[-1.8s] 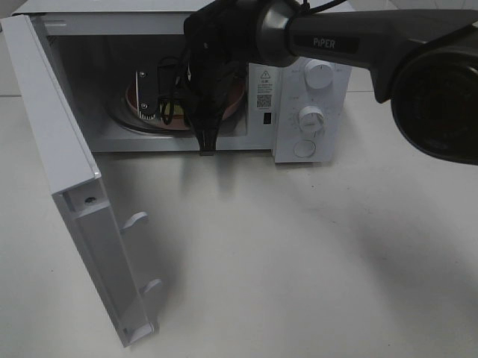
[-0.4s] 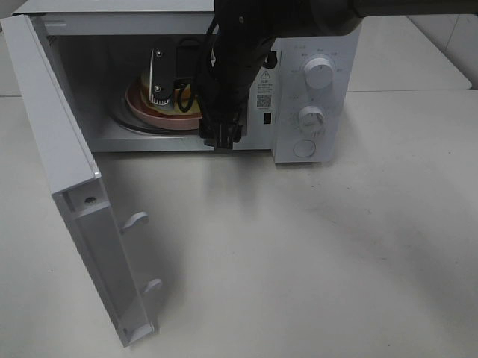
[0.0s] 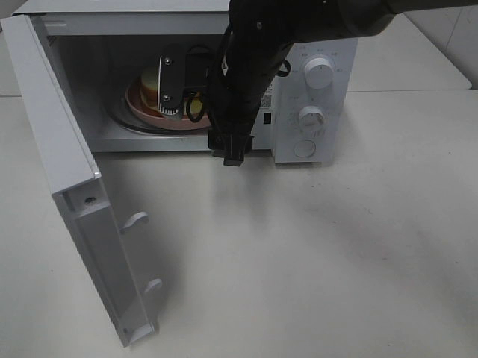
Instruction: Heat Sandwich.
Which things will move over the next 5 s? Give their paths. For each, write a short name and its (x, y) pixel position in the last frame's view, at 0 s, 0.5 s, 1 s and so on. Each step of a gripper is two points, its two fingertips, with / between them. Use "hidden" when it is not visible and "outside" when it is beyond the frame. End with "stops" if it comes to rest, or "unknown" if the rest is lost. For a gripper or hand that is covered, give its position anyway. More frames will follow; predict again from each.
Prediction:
right gripper: (223, 89)/(218, 140) (248, 103)/(241, 153) (282, 114)/(273, 163) (324, 126)/(310, 175) outside outside outside outside outside outside outside

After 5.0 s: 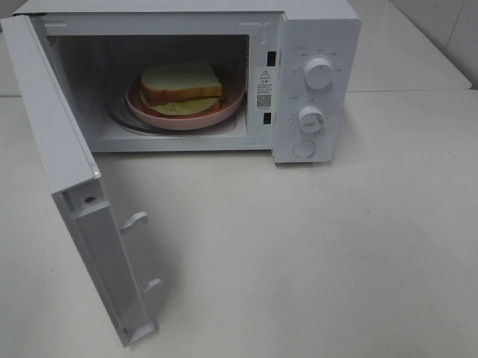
microwave door: (73, 172) (73, 172) (73, 172) (73, 172) (73, 172) (73, 172) (73, 172) (73, 172) (105, 159) (142, 124) (153, 100)
left gripper: outside outside outside outside outside outside outside (1, 113)/(4, 121) (47, 123)/(51, 130) (89, 105)/(94, 112) (138, 97)/(143, 103)

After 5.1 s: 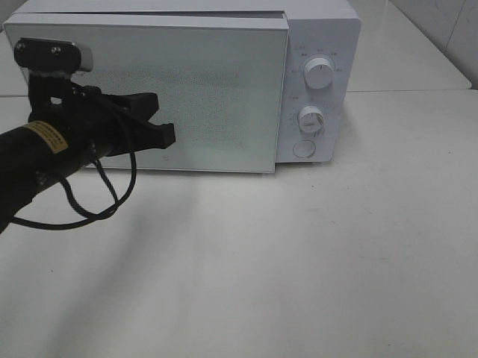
left gripper: (152, 97)/(157, 103) (180, 73)/(185, 79) (206, 64)/(212, 69) (226, 63)/(232, 68) (234, 61)/(240, 67) (220, 65)/(226, 71) (213, 86)/(218, 91) (178, 116)/(221, 127) (145, 155)/(212, 173) (120, 167)/(174, 182) outside

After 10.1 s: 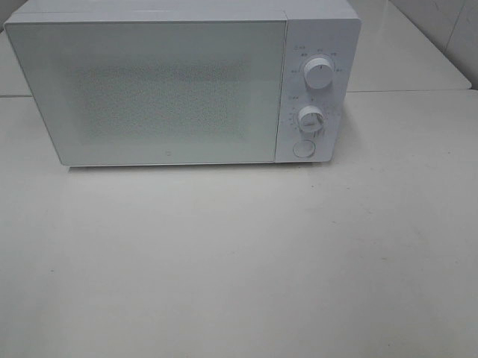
right gripper: outside outside outside outside outside (436, 95)/(471, 83) (406, 107)/(457, 104) (373, 126)/(436, 127) (325, 141)/(394, 141) (307, 137)/(372, 137) (308, 127)/(365, 127)

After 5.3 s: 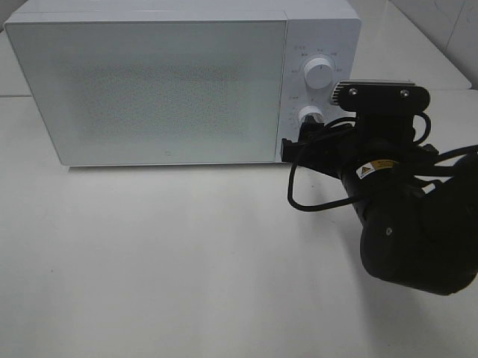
right gripper: (308, 121)/(361, 122) (299, 120)/(352, 120) (291, 118)/(342, 118) (287, 118)/(336, 118) (292, 117)/(330, 118) (298, 117)/(324, 119) (298, 115)/(323, 121) (302, 110)/(319, 127) (308, 107)/(314, 131) (312, 106)/(309, 131) (314, 106)/(307, 131)

